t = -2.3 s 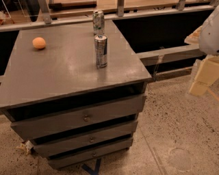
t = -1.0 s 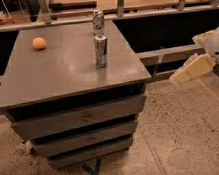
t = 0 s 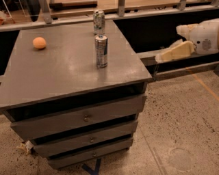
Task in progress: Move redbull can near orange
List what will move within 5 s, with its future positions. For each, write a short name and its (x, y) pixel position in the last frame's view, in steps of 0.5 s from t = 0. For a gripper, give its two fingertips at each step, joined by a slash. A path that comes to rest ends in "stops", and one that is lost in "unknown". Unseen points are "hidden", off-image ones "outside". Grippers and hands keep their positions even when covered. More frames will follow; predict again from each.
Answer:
robot gripper with yellow fingers: (157, 59)/(178, 29) (149, 52)/(168, 25) (140, 50)/(159, 25) (130, 50)/(149, 28) (119, 50)/(136, 30) (111, 49)/(124, 30) (103, 49)/(115, 29) (97, 51)/(109, 30) (93, 53)/(104, 32) (89, 53)/(98, 36) (88, 50)/(93, 40)

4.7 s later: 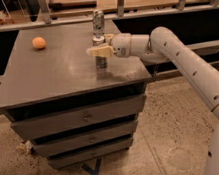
silver and blue Red Bull can: (100, 51) (97, 50) (93, 44) (85, 31) (76, 27) (66, 26) (58, 26) (55, 30) (52, 32) (50, 33) (49, 34)
robot gripper with yellow fingers: (88, 52)/(95, 38) (87, 48)/(92, 38) (83, 41)/(88, 33) (75, 28)/(80, 19) (66, 22)/(71, 15) (56, 21)/(61, 14) (47, 21)/(52, 14) (44, 25)/(49, 18) (41, 28)/(46, 21) (39, 28)/(44, 21) (38, 29)/(43, 23)

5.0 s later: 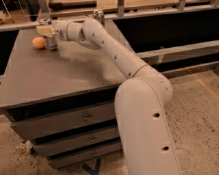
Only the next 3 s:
robot gripper with yellow fingers: (38, 29)/(43, 23) (37, 30)/(44, 23) (37, 31)/(44, 23) (37, 32)/(46, 23) (37, 34)/(53, 21) (38, 36)/(60, 20) (48, 37)/(71, 18)

